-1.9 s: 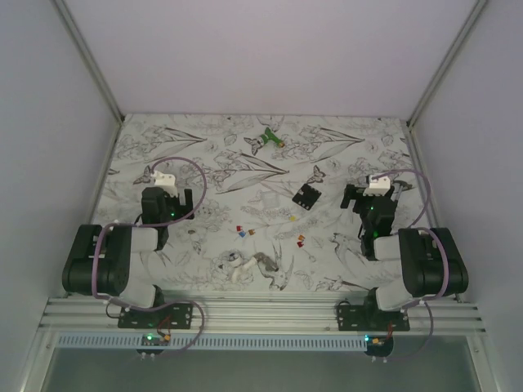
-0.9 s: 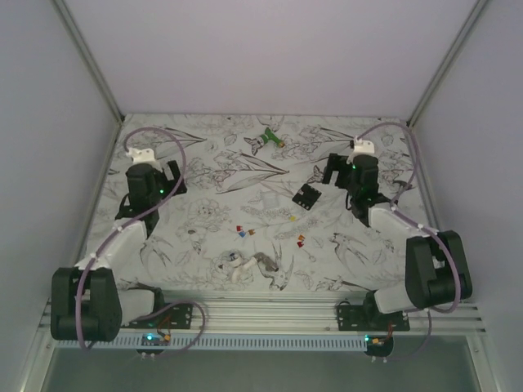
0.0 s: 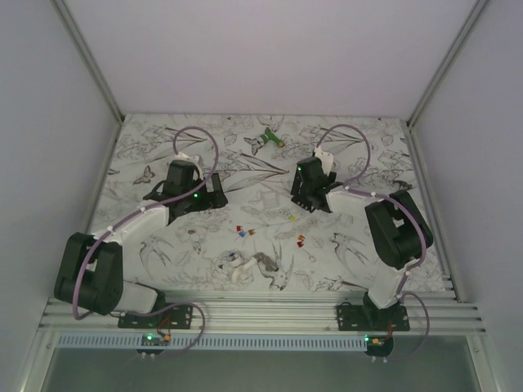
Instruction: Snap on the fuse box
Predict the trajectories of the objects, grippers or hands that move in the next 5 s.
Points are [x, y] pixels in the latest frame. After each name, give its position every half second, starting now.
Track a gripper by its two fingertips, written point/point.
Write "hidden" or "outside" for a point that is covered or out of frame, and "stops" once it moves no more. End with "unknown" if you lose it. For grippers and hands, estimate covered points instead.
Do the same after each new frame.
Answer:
black fuse box: [306, 198] [286, 199] [261, 201] [267, 200] stops
clear plastic cover: [270, 200] [264, 199] [241, 199] stops
left gripper: [217, 174]/[228, 203] [219, 174]/[230, 203] [219, 174]/[230, 203] [219, 175]/[230, 204] [220, 175]/[230, 205] [220, 175]/[230, 205] [221, 174]/[232, 204] [222, 174]/[233, 204] [224, 173]/[237, 203] [231, 171]/[248, 203] [231, 171]/[248, 203]
right gripper: [292, 194]/[307, 204] [276, 196]/[291, 203] [255, 196]/[271, 203] [259, 192]/[272, 203] [269, 193]/[283, 212] [279, 201]/[290, 222] [283, 205]/[292, 224] [283, 206]/[292, 224] [284, 207]/[293, 224] [284, 210]/[291, 221] [280, 214]/[288, 228]

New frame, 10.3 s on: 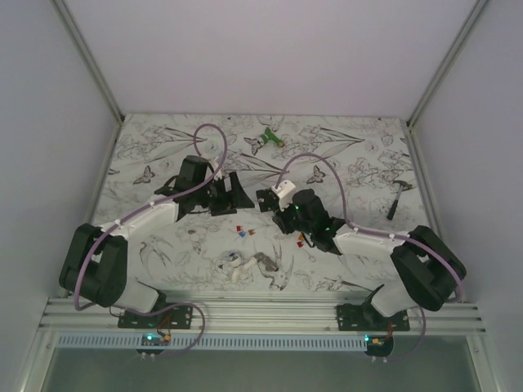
small yellow fuse: hidden [263, 207] [261, 210] [258, 209] [256, 205] [246, 191] [249, 185] [251, 184] [252, 182] [263, 184] [283, 193]
left gripper: [235, 172]/[254, 207] [238, 172]/[259, 206] [240, 174]/[261, 206] [247, 189]/[259, 207] [252, 201]/[254, 205] [245, 188]/[246, 191] [249, 183]/[249, 186] [251, 181]/[251, 184] [251, 180]/[251, 183] [244, 178]/[252, 184] [256, 164]/[266, 179]
right gripper: [273, 217]/[279, 227] [262, 206]/[264, 211] [260, 210]/[261, 214] [259, 206]/[258, 212] [259, 199]/[254, 208] [256, 191]/[254, 198] [254, 186]/[251, 192] [253, 184]/[251, 189] [253, 183]/[251, 188] [264, 184]/[263, 188] [285, 193]/[283, 197]

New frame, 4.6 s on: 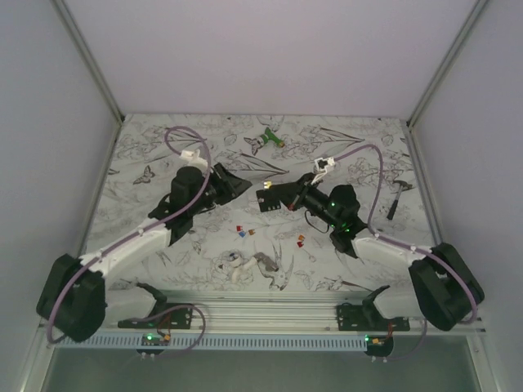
black fuse box: [268, 200] [268, 200] [272, 207] [276, 213] [279, 219] stops
small yellow fuse: [266, 185] [289, 196] [293, 197] [296, 198] hidden hidden hidden hidden hidden hidden hidden
left gripper: [241, 178]/[252, 185] [261, 159]/[270, 176] [266, 166]/[274, 189] [270, 173]/[276, 201] [265, 175]/[274, 205] [240, 176]/[254, 207] [222, 177]/[240, 208] stops
right gripper: [268, 185]/[267, 189] [291, 196]/[289, 200] [294, 196]/[293, 201] [297, 197]/[295, 202] [289, 202]/[290, 206] [281, 206]/[283, 209] [275, 210]/[279, 212] [275, 213]/[279, 214] [275, 214]/[279, 216] stops

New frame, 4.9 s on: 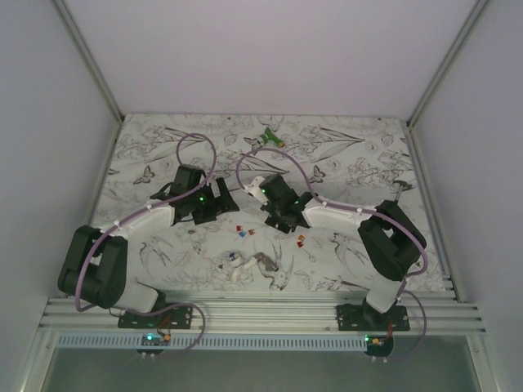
right gripper: [274, 216]/[277, 219] [273, 216]/[276, 218] [272, 216]/[275, 218] [272, 216]/[275, 219] [272, 217]/[275, 219] [272, 218]/[275, 221] [269, 212]/[274, 217] [266, 208]/[273, 211] [262, 210]/[274, 209] stops

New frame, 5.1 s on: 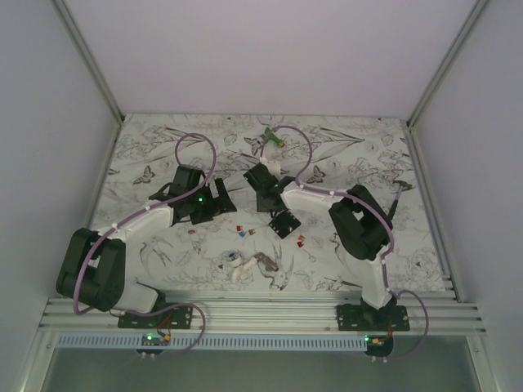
left gripper: [220, 178]/[237, 211] [220, 178]/[237, 211] [220, 178]/[237, 211] [220, 178]/[237, 211] [220, 178]/[237, 211] [220, 178]/[237, 211] [220, 178]/[237, 211] [220, 178]/[237, 211] [220, 178]/[237, 211] [226, 178]/[243, 209] [237, 179]/[253, 204]
right gripper: [258, 212]/[273, 212] [257, 213]/[272, 212] [260, 215]/[274, 213] [261, 214]/[275, 211] [261, 210]/[275, 208] [261, 211]/[276, 208] [261, 211]/[276, 208] [263, 211]/[276, 209] [264, 212]/[276, 210] [264, 207]/[272, 206] [259, 197]/[263, 199]

